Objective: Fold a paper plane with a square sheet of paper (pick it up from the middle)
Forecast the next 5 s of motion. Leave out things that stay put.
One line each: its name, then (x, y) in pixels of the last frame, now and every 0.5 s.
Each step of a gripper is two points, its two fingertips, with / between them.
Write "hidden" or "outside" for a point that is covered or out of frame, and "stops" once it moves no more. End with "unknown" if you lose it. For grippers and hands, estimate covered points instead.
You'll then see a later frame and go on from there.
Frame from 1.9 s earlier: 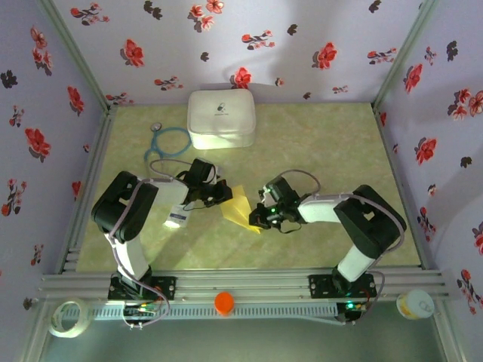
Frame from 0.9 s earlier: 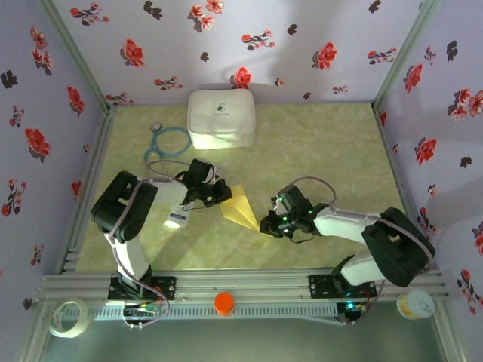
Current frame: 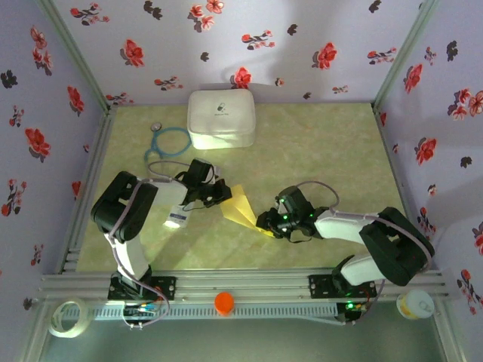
yellow folded paper: (238, 207) (238, 207) (238, 207) (238, 206) (242, 200) (253, 191) (262, 184) (270, 178) (274, 176) (277, 182) (267, 191)
robot's left gripper: (231, 196)/(231, 196) (231, 196)/(231, 196) (231, 196)/(231, 196) (231, 196)/(232, 195) (225, 183)/(229, 180) (222, 177)/(226, 175) (216, 170)/(219, 169) (209, 174)/(213, 173) (205, 174)/(210, 173) (203, 175)/(208, 173) (199, 175)/(204, 173)
robot's right gripper: (257, 225)/(263, 229) (255, 225)/(261, 229) (253, 221)/(257, 224) (255, 221)/(256, 222) (260, 214)/(260, 215) (266, 204)/(266, 204) (274, 200)/(274, 200) (285, 197)/(285, 197) (282, 196)/(283, 195) (291, 194)/(291, 193) (264, 210)/(267, 208)

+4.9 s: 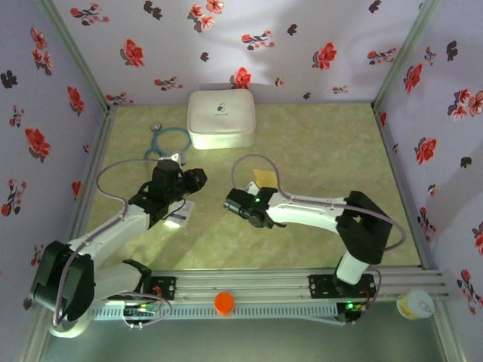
yellow folded paper: (269, 190) (263, 195) (261, 197) (260, 198) (258, 198) stops
robot's left gripper: (200, 175)/(204, 173) (197, 176)/(202, 174) (204, 180)/(208, 178) (206, 180)/(210, 178) (211, 182)/(214, 180) (222, 184)/(223, 183) (235, 182)/(235, 182) (259, 183)/(259, 183) (258, 191)/(258, 191) (254, 196)/(254, 196) (254, 197)/(254, 197)
robot's right gripper: (270, 206)/(272, 205) (254, 216)/(264, 209) (266, 204)/(268, 204) (260, 208)/(261, 209) (254, 210)/(256, 211) (251, 208)/(253, 210) (265, 199)/(268, 202) (290, 196)/(291, 196) (281, 201)/(283, 202) (273, 202)/(278, 206) (272, 203)/(277, 208)

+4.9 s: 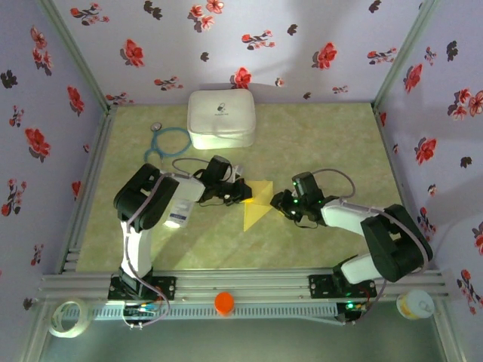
robot's right gripper: (273, 203)/(278, 208) (270, 200)/(274, 204) (270, 202)/(275, 206) (269, 198)/(273, 203) (269, 198)/(274, 204) (269, 199)/(274, 205) (271, 201)/(277, 207) (269, 201)/(275, 207) (266, 196)/(271, 202) (265, 193)/(270, 199) (264, 193)/(267, 197)

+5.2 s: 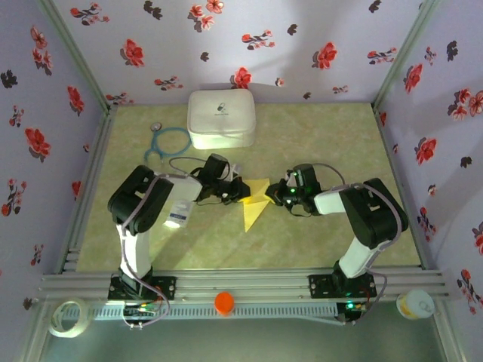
robot's left gripper: (252, 196)/(252, 196) (252, 190)/(252, 190) (253, 202)/(253, 202) (252, 205)/(252, 205) (252, 205)/(252, 205) (251, 205)/(252, 205) (246, 202)/(251, 202) (254, 210)/(263, 214) (257, 212)/(266, 219) (253, 211)/(261, 218) (253, 211)/(260, 217)

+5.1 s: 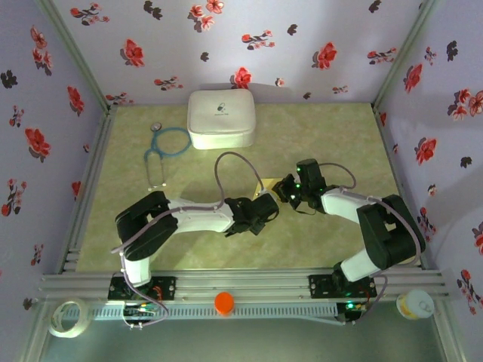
robot's right gripper: (273, 190)/(273, 191) (273, 191)/(273, 191) (273, 191)/(273, 191) (273, 191)/(273, 191) (273, 191)/(273, 191) (273, 190)/(275, 193) (288, 182)/(294, 189) (289, 184)/(295, 192) (282, 187)/(286, 191) (268, 196)/(270, 197) (263, 194)/(264, 195)

